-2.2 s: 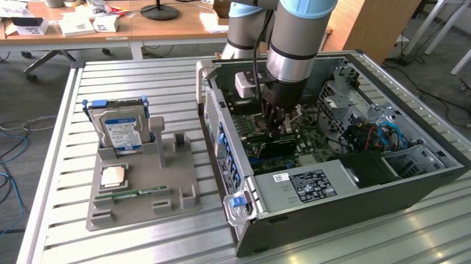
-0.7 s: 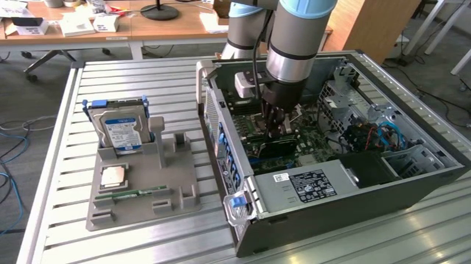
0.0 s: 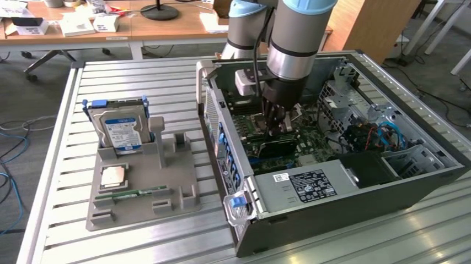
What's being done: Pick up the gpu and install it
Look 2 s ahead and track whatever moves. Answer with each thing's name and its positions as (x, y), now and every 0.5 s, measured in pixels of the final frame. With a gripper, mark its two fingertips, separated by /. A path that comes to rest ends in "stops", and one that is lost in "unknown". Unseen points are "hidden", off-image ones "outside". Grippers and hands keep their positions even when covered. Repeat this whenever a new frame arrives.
gripper: (269, 138)/(269, 138) (270, 136)/(270, 136) (271, 133)/(271, 133) (271, 130)/(271, 131) (272, 128)/(272, 128)

